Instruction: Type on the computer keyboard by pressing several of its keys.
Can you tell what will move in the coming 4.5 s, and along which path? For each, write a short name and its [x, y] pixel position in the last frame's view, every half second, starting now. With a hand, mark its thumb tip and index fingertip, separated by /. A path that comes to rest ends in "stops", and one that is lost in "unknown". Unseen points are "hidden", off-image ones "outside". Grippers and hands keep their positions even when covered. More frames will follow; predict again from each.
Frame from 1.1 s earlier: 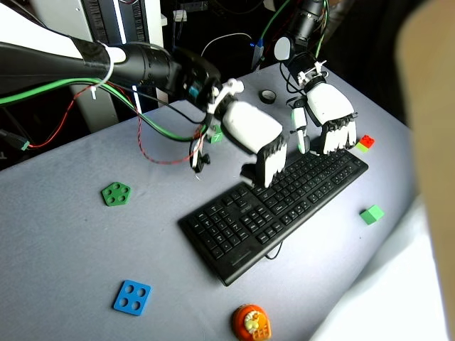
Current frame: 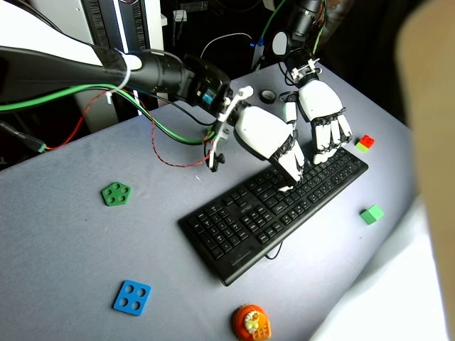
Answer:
left white robot hand: [282, 156]/[301, 178] [289, 161]/[311, 182] [293, 163]/[316, 183] [293, 164]/[313, 182] [291, 165]/[310, 186] [280, 170]/[298, 193] [265, 171]/[283, 198] [257, 170]/[276, 197] [251, 172]/[268, 194] [243, 177]/[257, 193]
right white robot hand: [294, 141]/[316, 162] [294, 142]/[321, 165] [294, 143]/[321, 164] [296, 144]/[320, 165] [301, 150]/[328, 171] [302, 156]/[328, 174] [304, 156]/[331, 176] [301, 154]/[333, 174] [310, 144]/[340, 158] [328, 130]/[352, 134]

